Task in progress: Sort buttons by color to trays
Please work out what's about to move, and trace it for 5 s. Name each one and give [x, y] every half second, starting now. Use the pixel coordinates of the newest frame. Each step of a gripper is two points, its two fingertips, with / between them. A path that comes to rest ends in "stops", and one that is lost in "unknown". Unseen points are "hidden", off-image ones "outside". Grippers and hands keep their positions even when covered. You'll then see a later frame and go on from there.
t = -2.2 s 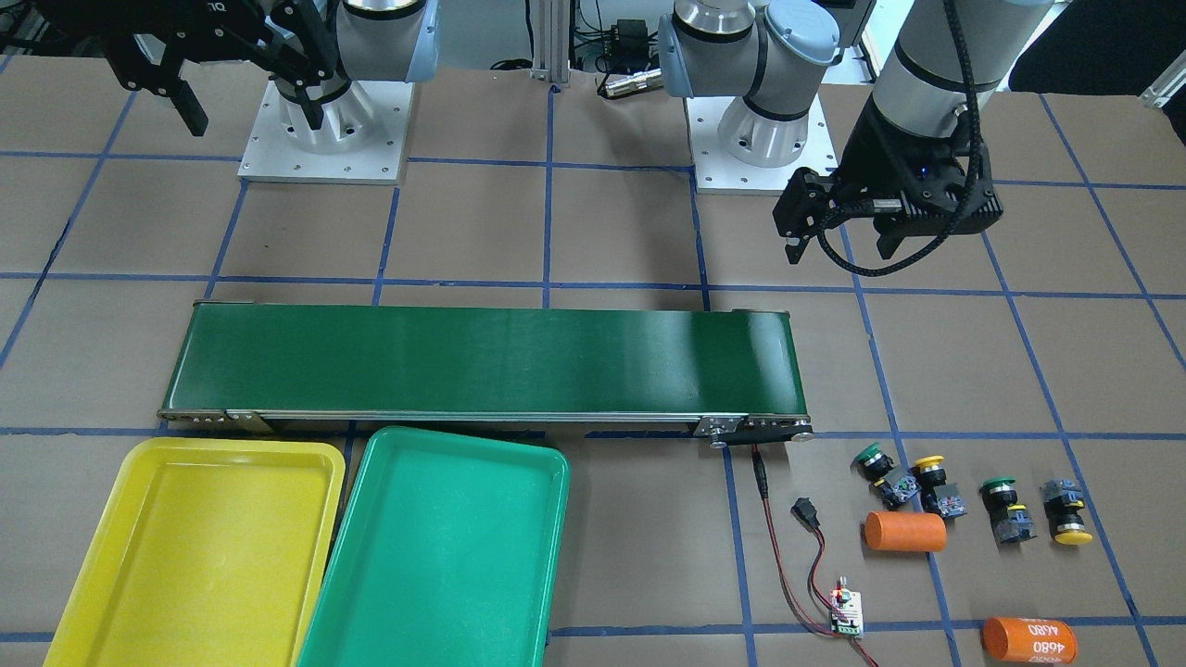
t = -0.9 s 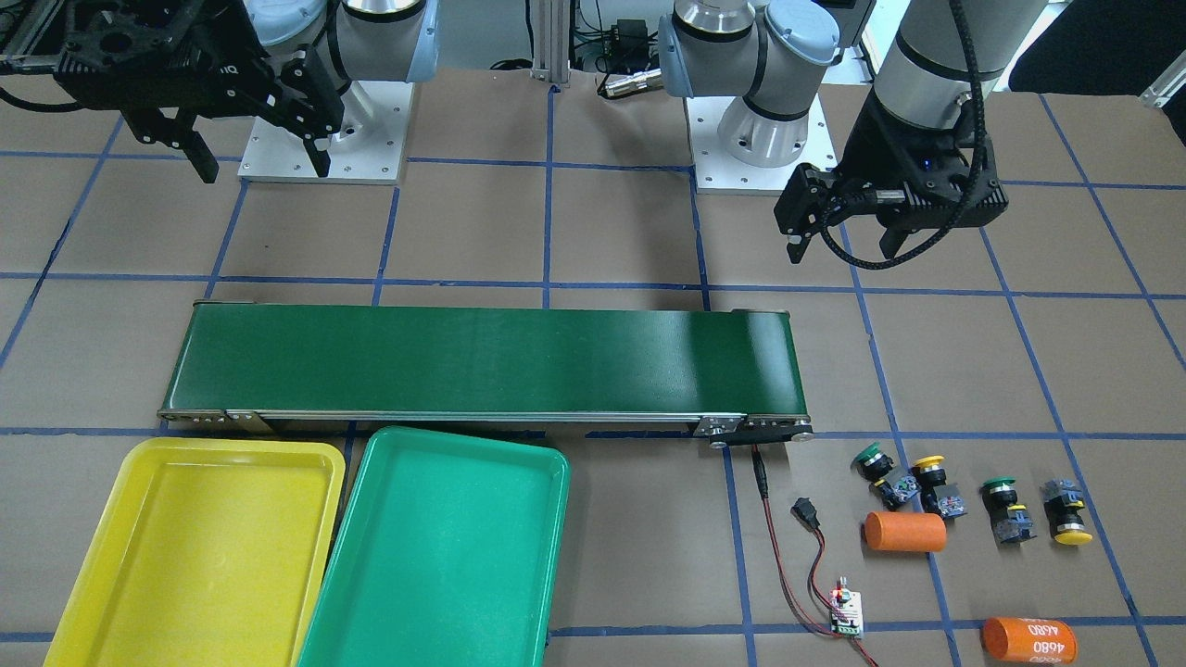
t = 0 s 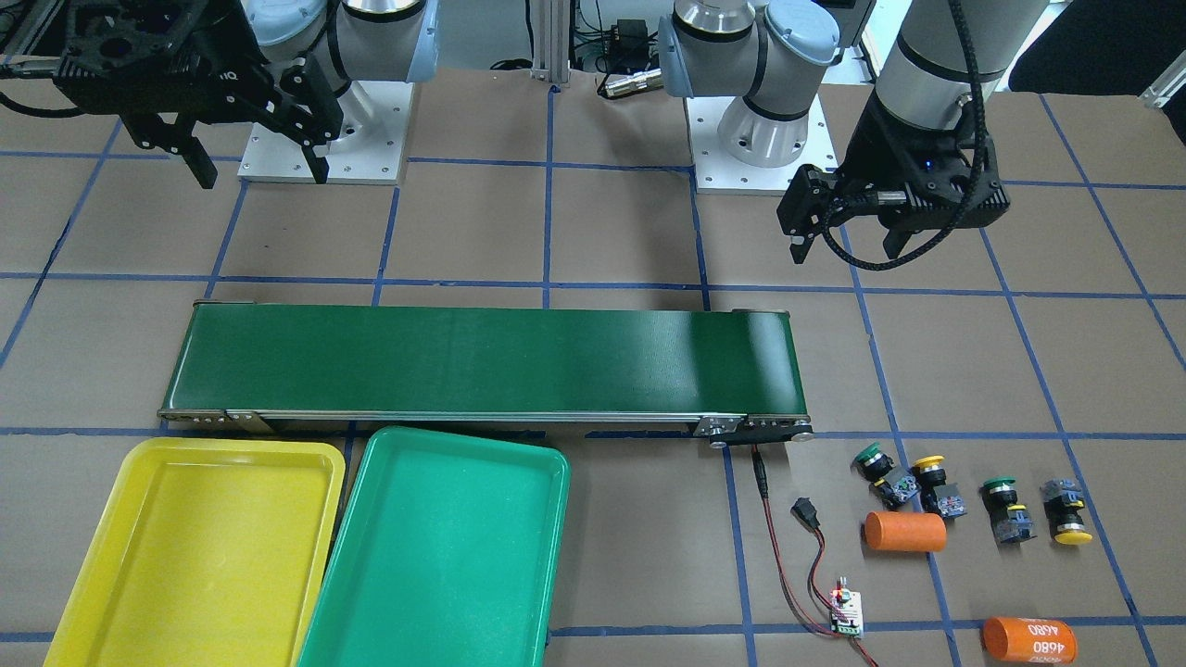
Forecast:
orange cylinder labeled 4680: [1030, 641] [1030, 641] [1030, 641] [1030, 641] [1030, 641] [1030, 641] [1030, 641] [1030, 641] [1030, 641] [1028, 626] [1026, 609]
robot's left gripper: [882, 256]/[798, 260] [915, 281]/[833, 290] [990, 353]/[906, 360] [1086, 462]/[997, 465] [1122, 582]/[1037, 583] [1120, 643]/[1041, 644] [1104, 653]/[1030, 653] [1086, 658]/[1014, 654] [1079, 659]/[1008, 653] [1066, 657]/[996, 649] [1050, 640]/[985, 633]

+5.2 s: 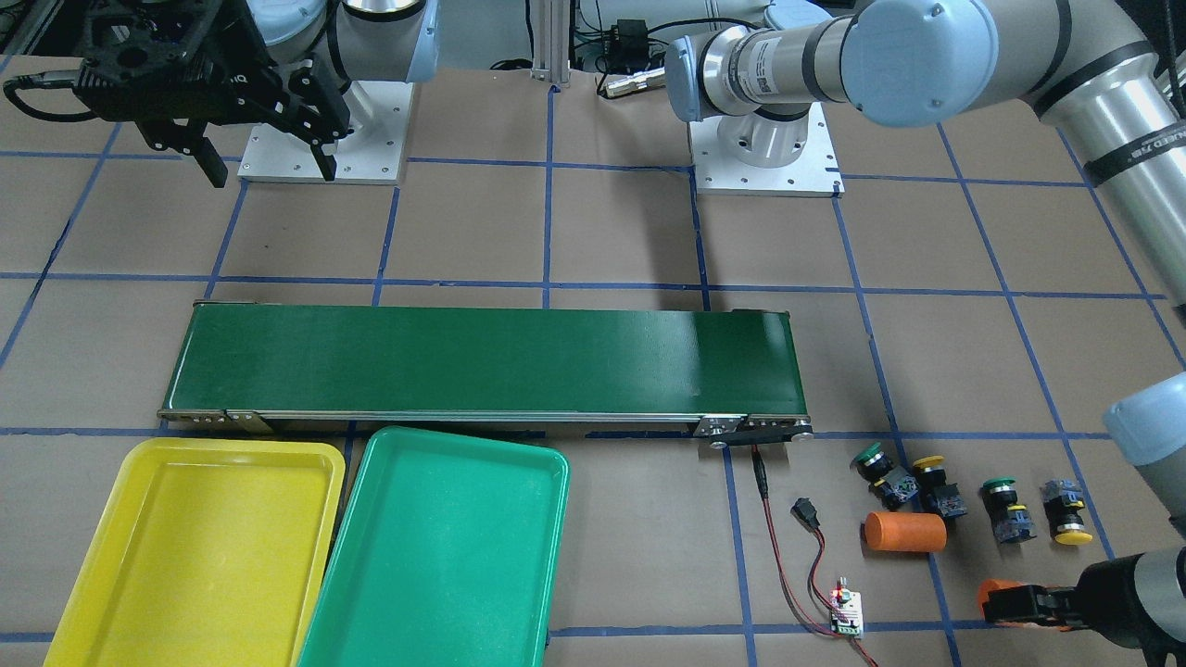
orange cylinder labeled 4680: [1025, 604] [942, 516] [858, 428] [814, 393] [785, 381] [759, 371] [750, 368] [738, 363] [725, 363] [712, 363] [699, 363]
robot's left gripper: [1050, 623]/[985, 616] [956, 543]/[887, 536] [872, 428]/[808, 419] [826, 389]/[766, 379] [795, 378]/[736, 367] [794, 378]/[729, 365] [840, 388]/[769, 376] [979, 427]/[900, 423] [1024, 494]/[947, 491] [979, 531]/[907, 526] [954, 538]/[887, 532]

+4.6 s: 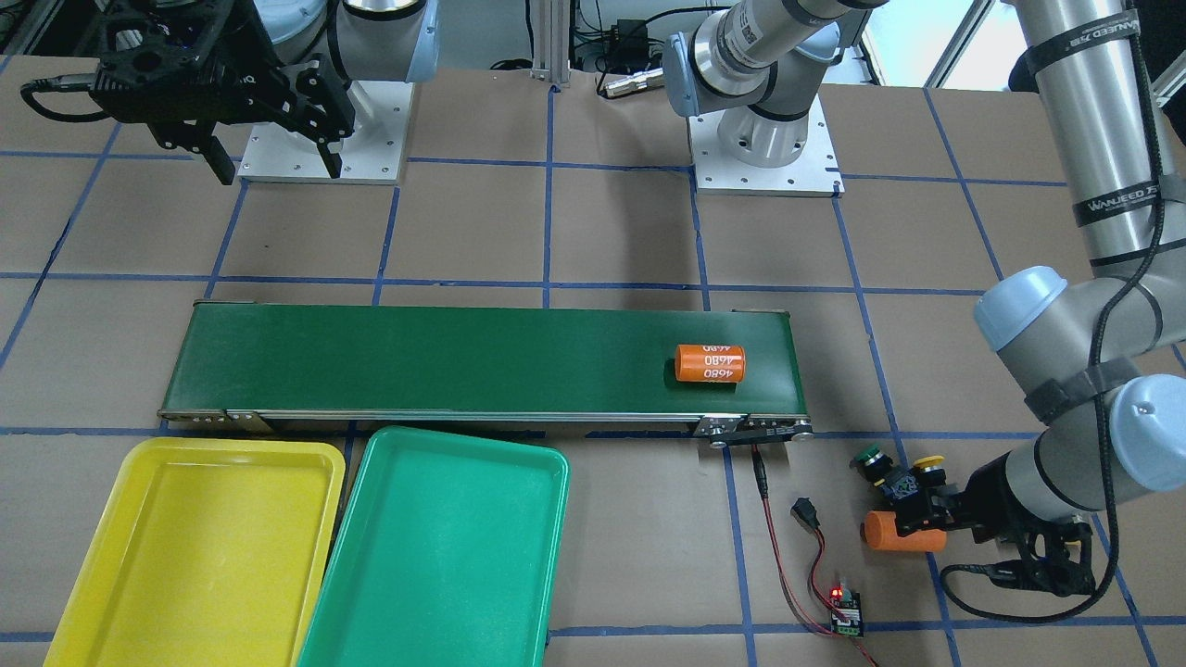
orange cylinder labeled 4680: [710, 363] [697, 363] [684, 363] [671, 363] [659, 363] [647, 363] [635, 363] [623, 363] [610, 363] [597, 363] [584, 363]
plain orange cylinder: [904, 532] [904, 532] [904, 532] [906, 524] [910, 505] [915, 487] [842, 422] [793, 377] [770, 363] [754, 363] [738, 363]
robot's left gripper: [971, 534]/[901, 528] [952, 539]/[885, 533] [945, 541]/[879, 536] [938, 542]/[873, 537] [931, 541]/[870, 535] [948, 511]/[883, 505] [868, 430]/[804, 423] [813, 382]/[753, 374] [793, 366]/[735, 357] [785, 371]/[722, 360] [807, 371]/[740, 360]

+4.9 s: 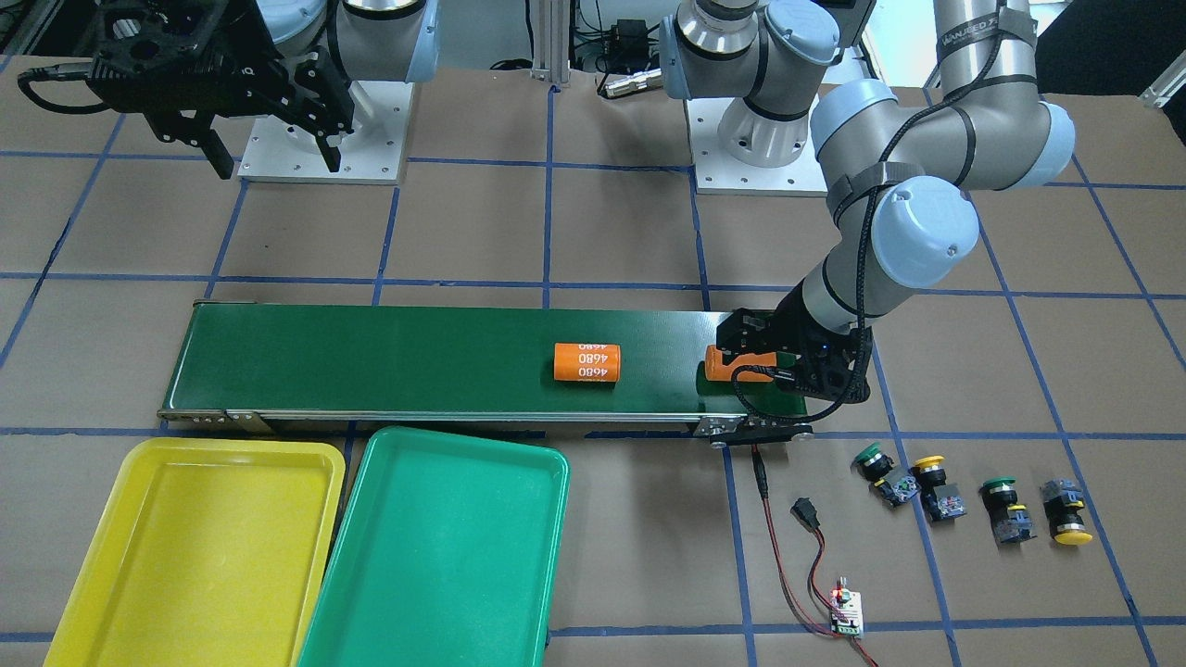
orange cylinder labeled 4680: [587, 363] [573, 363] [559, 363] [546, 362] [532, 361] [517, 361] [503, 361] [489, 361] [475, 361] [461, 361] [447, 361]
plain orange cylinder: [741, 363] [727, 363] [713, 363] [699, 362] [686, 361] [672, 356] [659, 352] [647, 352] [632, 352] [618, 352] [605, 352]
yellow push button: [1066, 513] [1066, 513] [1066, 513] [1066, 513] [1066, 513] [1066, 513] [1066, 513] [1036, 499] [962, 463] [888, 427] [832, 401]
robot's left gripper: [794, 371]/[728, 359] [938, 383]/[867, 383] [1101, 421]/[1025, 420] [1128, 480]/[1054, 474] [1117, 495]/[1049, 487] [1100, 498]/[1035, 489] [1084, 499]/[1036, 493] [1075, 500]/[1052, 497] [1053, 467]/[1028, 462] [933, 416]/[908, 410] [811, 385]/[787, 380]
robot's right gripper: [333, 168]/[235, 174] [334, 168]/[236, 174] [334, 168]/[237, 174] [342, 155]/[248, 160] [349, 137]/[259, 142] stops

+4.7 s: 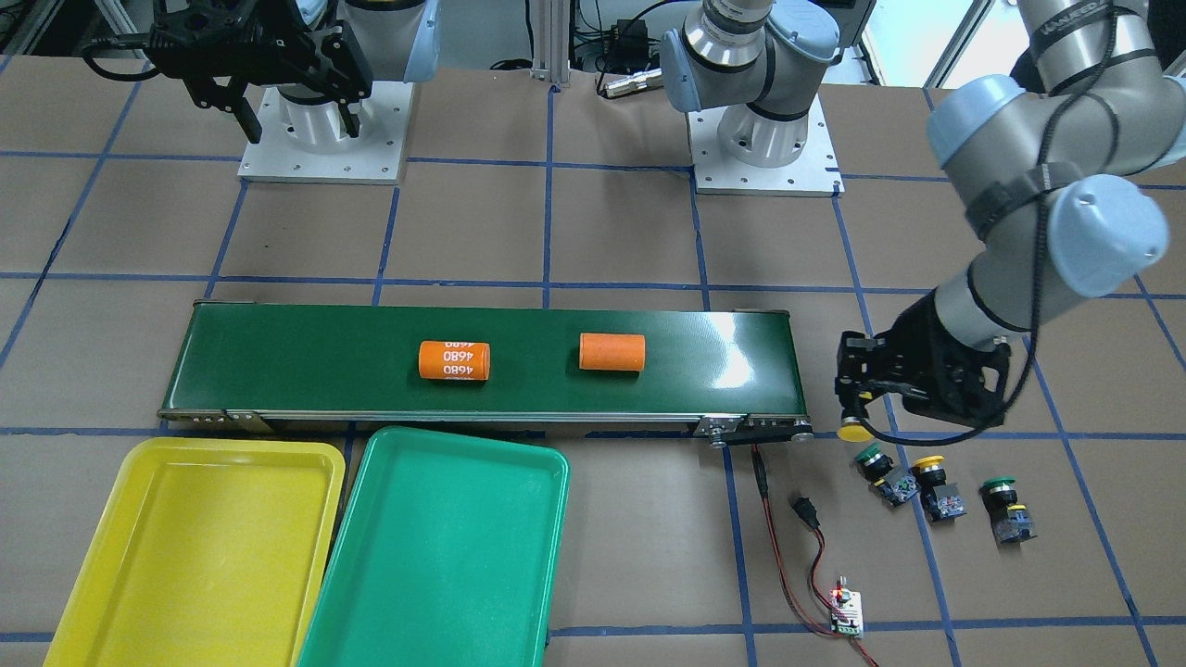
orange cylinder labeled 4680: [454, 361] [440, 361] [427, 360] [413, 359] [401, 359] [388, 359] [375, 359] [362, 359] [349, 359] [336, 359] [322, 359]
plain orange cylinder: [612, 352] [599, 352] [586, 352] [573, 352] [560, 352] [548, 352] [536, 352] [523, 352] [510, 351] [497, 350] [484, 350]
yellow push button: [852, 409] [813, 394] [773, 379] [756, 372] [747, 369] [736, 369] [724, 369] [712, 369] [699, 369] [686, 369] [673, 369]
robot's left gripper: [866, 396]/[842, 390] [785, 381]/[762, 375] [776, 367]/[753, 361] [775, 357]/[751, 351] [817, 345]/[750, 332] [949, 366]/[872, 362] [1074, 437]/[995, 431] [1086, 505]/[1013, 496] [1075, 517]/[1007, 507] [1055, 519]/[990, 509] [1020, 520]/[996, 516]

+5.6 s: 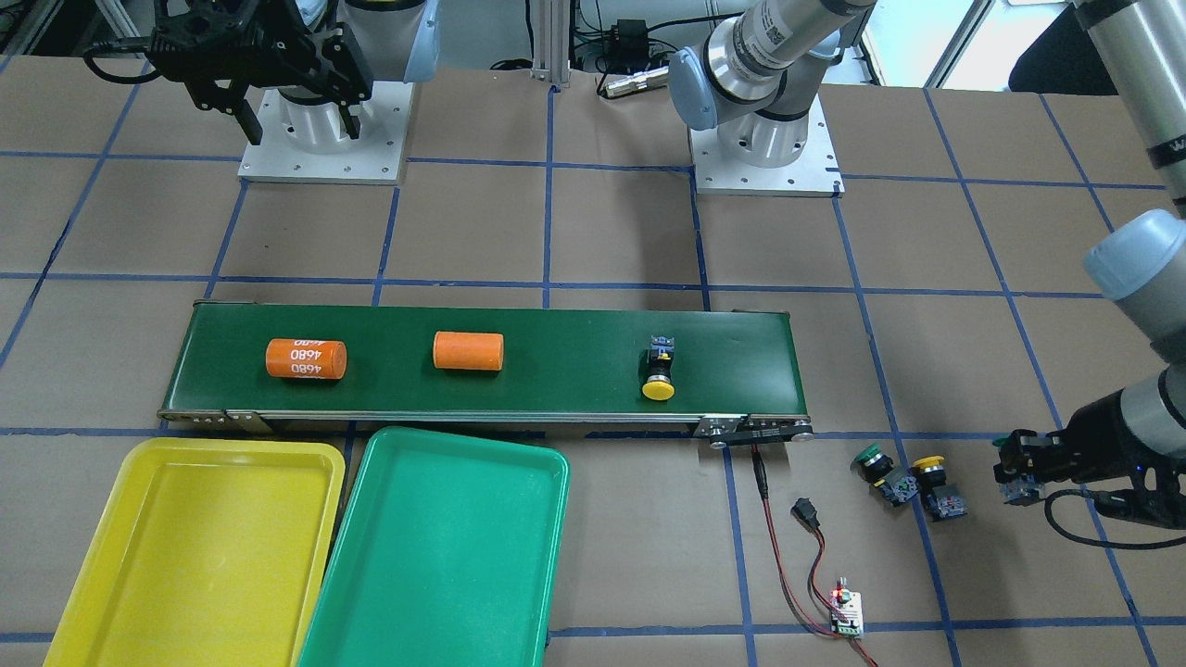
orange cylinder labeled 4680: [306, 359] [293, 359] [280, 358] [267, 358] [253, 358] [240, 358] [226, 357] [214, 357] [201, 356] [186, 356] [169, 356]
plain orange cylinder: [469, 350] [456, 350] [443, 350] [430, 350] [417, 349] [404, 349] [391, 348] [378, 348] [366, 348] [353, 348] [340, 348]
yellow push button: [658, 369] [646, 369] [634, 369] [621, 368] [609, 368] [597, 367] [584, 367] [571, 367] [558, 367] [545, 367] [532, 367]
green push button: [1014, 471] [913, 417] [813, 364] [782, 360] [769, 362] [756, 364] [744, 365] [732, 365] [719, 365] [707, 365] [694, 365]
robot's left gripper: [1016, 483]/[993, 478] [913, 401]/[890, 397] [817, 372]/[795, 366] [790, 369]/[768, 362] [791, 374]/[759, 364] [836, 374]/[770, 356] [957, 395]/[882, 386] [1018, 452]/[947, 446] [1002, 480]/[943, 476] [983, 490]/[936, 486] [977, 492]/[931, 489]
robot's right gripper: [351, 135]/[262, 140] [351, 135]/[262, 140] [351, 134]/[262, 140] [351, 135]/[262, 140] [351, 135]/[262, 140] [350, 135]/[260, 140] [349, 135]/[260, 140] [346, 134]/[256, 140] [342, 135]/[252, 141] [340, 159]/[251, 164] [363, 265]/[284, 270]

